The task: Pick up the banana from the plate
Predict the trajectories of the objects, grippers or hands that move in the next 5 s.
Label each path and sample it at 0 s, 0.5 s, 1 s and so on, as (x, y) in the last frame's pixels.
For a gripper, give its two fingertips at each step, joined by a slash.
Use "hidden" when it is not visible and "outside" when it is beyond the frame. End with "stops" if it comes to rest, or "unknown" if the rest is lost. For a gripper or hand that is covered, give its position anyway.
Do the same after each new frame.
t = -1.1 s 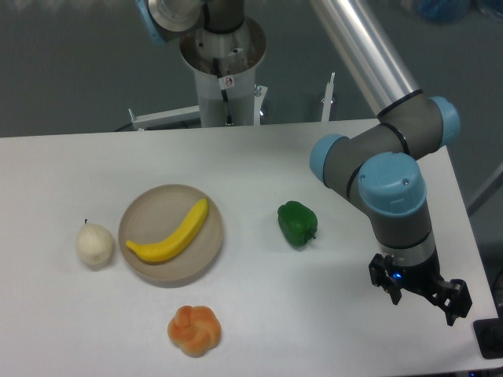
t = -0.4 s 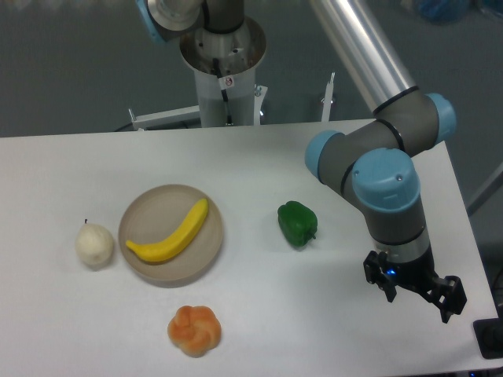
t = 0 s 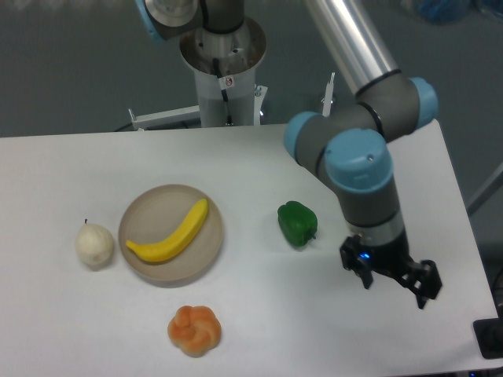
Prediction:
yellow banana: (174, 237) (174, 237) (174, 237) (174, 237) (174, 237) (174, 237) (176, 239) (179, 241) (223, 241) (281, 243) (310, 255)
gripper: (424, 303)/(373, 285) (334, 255)/(289, 239) (225, 234)/(188, 213) (207, 244)/(174, 224) (202, 241)/(170, 221) (203, 244)/(171, 224) (199, 243)/(181, 233) (196, 242)/(184, 235) (229, 242)/(215, 235) (311, 236)/(295, 229) (339, 253)/(322, 245)

